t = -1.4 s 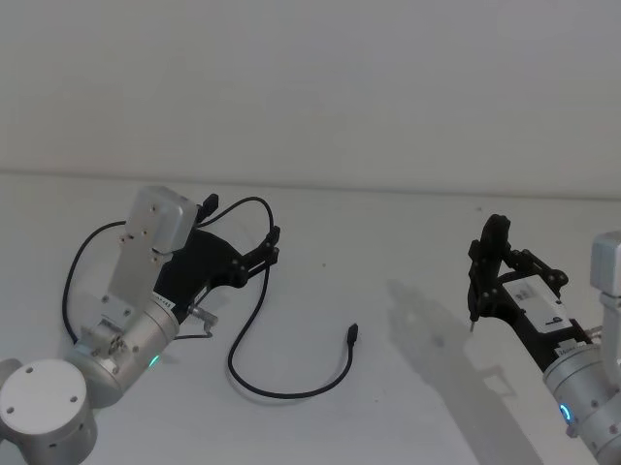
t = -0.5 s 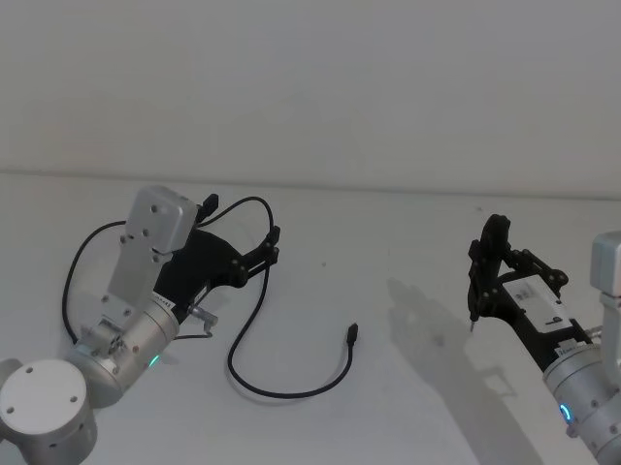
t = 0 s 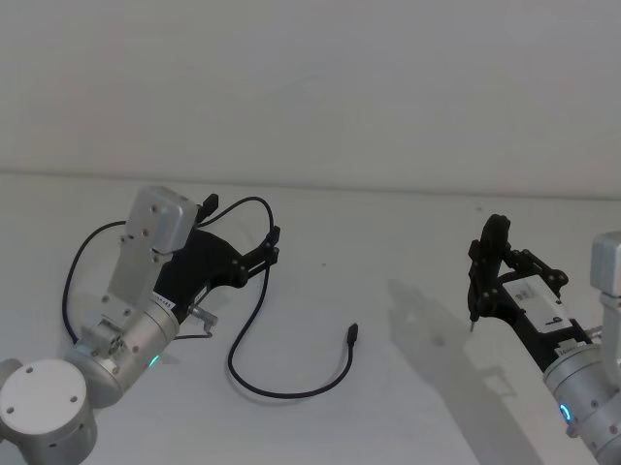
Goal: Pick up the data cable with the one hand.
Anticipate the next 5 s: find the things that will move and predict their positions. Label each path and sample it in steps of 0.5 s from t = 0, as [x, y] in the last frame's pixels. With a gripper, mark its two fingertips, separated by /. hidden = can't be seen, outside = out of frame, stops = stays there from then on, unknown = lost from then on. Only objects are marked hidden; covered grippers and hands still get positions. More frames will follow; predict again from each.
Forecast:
robot's left gripper: [216, 199]/[275, 232] [222, 201]/[279, 236] [247, 215]/[297, 263] [267, 245]/[302, 308] [275, 292]/[294, 365] [282, 322]/[296, 398] [291, 344]/[306, 419] [300, 352]/[318, 423] [305, 346]/[328, 413] [308, 348]/[329, 404] [313, 360]/[324, 387]

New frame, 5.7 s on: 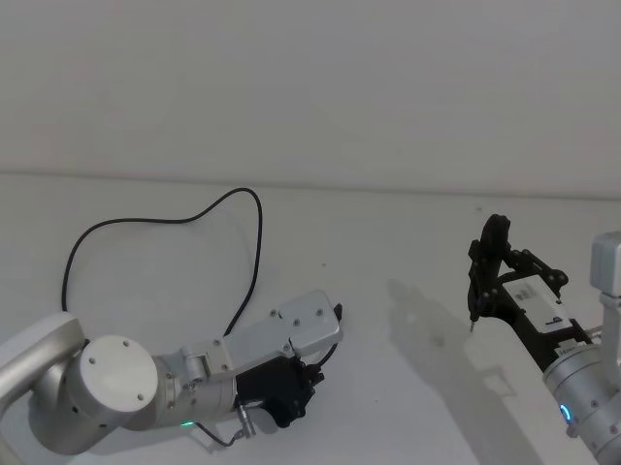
black data cable: [208, 279] [209, 277] [218, 272] [228, 267] [237, 263] [242, 264] stops
black test pen screwdriver: [486, 265] [496, 247] [493, 219] [490, 192] [489, 166] [494, 147] [482, 155] [475, 161] [478, 157] [475, 152] [469, 152]
robot's left gripper: [315, 372]/[317, 376] [316, 358]/[318, 362] [322, 332]/[324, 337] [336, 316]/[337, 321] [346, 315]/[347, 320] stops
robot's right gripper: [477, 241]/[495, 237] [487, 223]/[506, 218] [496, 181]/[515, 177] [490, 157]/[509, 153] [482, 135]/[500, 132] [486, 112]/[505, 107] [475, 123]/[494, 118] [464, 130]/[483, 124] [467, 125]/[487, 118] [463, 120]/[482, 114] [456, 118]/[475, 112]

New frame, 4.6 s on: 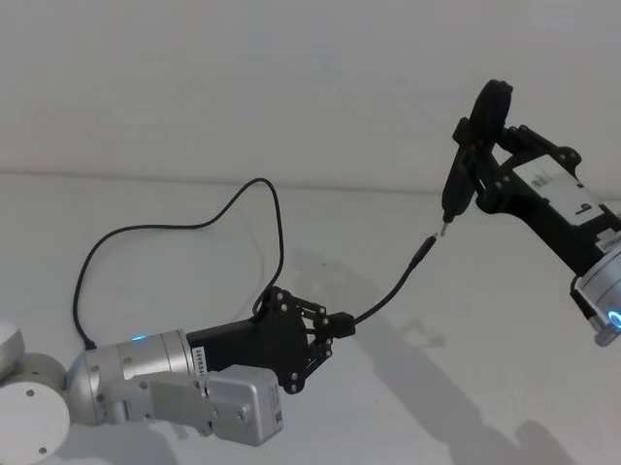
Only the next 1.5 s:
black test pen screwdriver: [474, 151] [468, 152] [462, 153] [459, 153]
robot's right gripper: [462, 119]/[481, 113] [455, 119]/[474, 112] [449, 121]/[467, 115] [447, 122]/[466, 116]

